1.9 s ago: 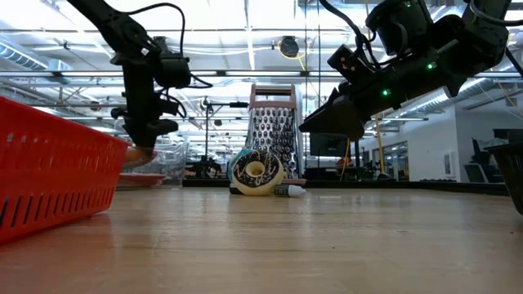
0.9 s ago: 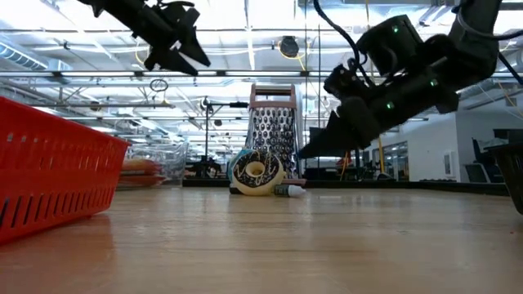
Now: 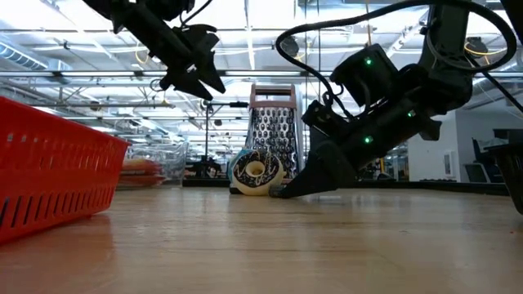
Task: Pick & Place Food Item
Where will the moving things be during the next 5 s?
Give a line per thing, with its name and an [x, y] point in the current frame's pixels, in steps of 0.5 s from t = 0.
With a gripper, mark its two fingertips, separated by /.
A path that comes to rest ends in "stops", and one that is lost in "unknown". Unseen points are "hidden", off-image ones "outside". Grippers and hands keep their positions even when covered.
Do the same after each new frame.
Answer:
black and white marker: [285, 192] [283, 137] [287, 92] [287, 86] [279, 76] [270, 65] [247, 49] [106, 42] hidden hidden hidden
robot's left gripper: [213, 99]/[225, 91] [226, 111]/[241, 97] [291, 85]/[300, 56] [291, 95]/[301, 68] [293, 91]/[300, 70] [293, 89]/[296, 81] [268, 49]/[269, 42] [116, 79]/[112, 67] outside outside [158, 11]/outside
robot's right gripper: [288, 206]/[291, 203] [281, 146]/[282, 143] [287, 101]/[289, 98] [287, 94]/[288, 90] [288, 95]/[289, 92] [288, 96]/[290, 92] [305, 74]/[307, 72] [329, 64]/[331, 65] [329, 63]/[331, 64] [329, 64]/[331, 64] [322, 74]/[325, 76]

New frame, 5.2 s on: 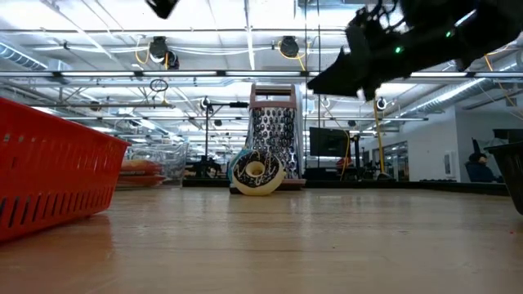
chocolate sprinkled donut: [257, 172] [257, 172] [255, 172] [253, 172] [257, 133] [399, 32] [472, 64] [521, 132] hidden hidden hidden
robot's left gripper: outside [220, 39]/[212, 22] [221, 53]/[216, 36] stops
robot's right gripper: [309, 89]/[313, 93] [284, 138]/[295, 149] [264, 164]/[274, 172] [261, 174]/[265, 178] [259, 143]/[259, 144] [389, 29]/[388, 34] outside outside outside outside outside

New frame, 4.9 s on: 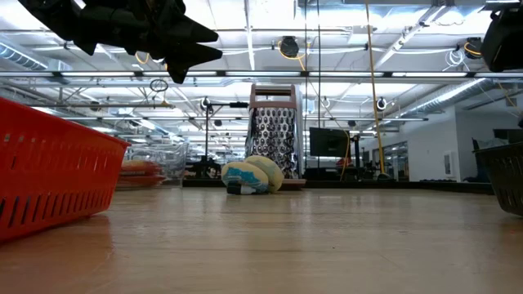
black-capped marker: [242, 189] [242, 189] [242, 189] [242, 189] [241, 189] [238, 188] [232, 189] stops
robot's left gripper: [221, 53]/[217, 37] [221, 53]/[217, 37] [221, 53]/[217, 37] [221, 53]/[217, 37] [221, 53]/[217, 37] [221, 53]/[217, 37] [221, 53]/[217, 37] [227, 17]/outside [211, 18]/outside [157, 68]/[151, 55] [156, 81]/[150, 70]
robot's right gripper: outside outside [413, 94]/[405, 107] [313, 98]/[317, 103] [262, 151]/[273, 149] [254, 172]/[264, 171] [257, 158]/[262, 155] [263, 167]/[270, 161] [262, 166]/[269, 161] [262, 166]/[269, 161] [249, 158]/[257, 155]

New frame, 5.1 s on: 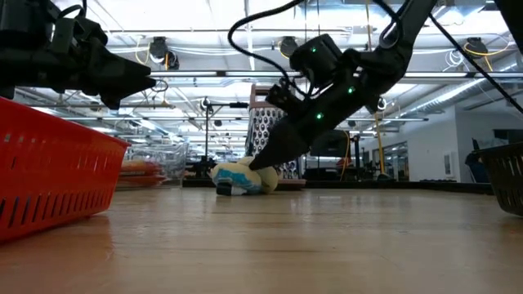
cream striped donut: [257, 175] [261, 174] [272, 176] [283, 128] [411, 51] [516, 7] hidden hidden hidden [521, 145] [521, 145]
robot's right gripper: [251, 168]/[259, 164] [254, 172]/[261, 168] [265, 175]/[269, 172] [276, 125]/[277, 125] [397, 36]/[397, 39] outside outside outside outside outside outside

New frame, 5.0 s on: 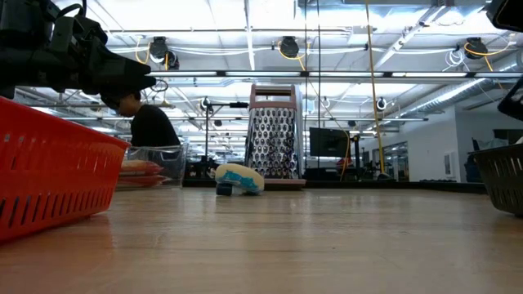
cream striped donut: [521, 145] [521, 145] [521, 145] [521, 145] [521, 145] [521, 144] [521, 119] [521, 89] [521, 59] hidden hidden
dark plastic basket: [507, 179] [507, 179] [507, 179] [507, 179] [506, 179] [505, 179] [503, 180] [500, 180] [497, 181] stops

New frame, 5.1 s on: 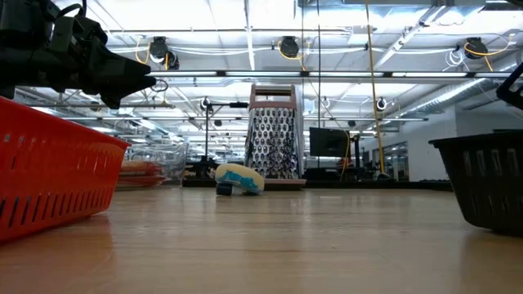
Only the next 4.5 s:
blue frosted donut: [240, 179] [240, 179] [240, 179] [240, 179] [240, 179] [241, 179] [257, 164] [339, 91] [421, 18] [521, 11]
robot's right gripper: outside outside outside outside [277, 113]/[278, 118] [234, 170]/[239, 165] [247, 187]/[250, 178] [249, 147]/[249, 146] outside/[363, 5] outside

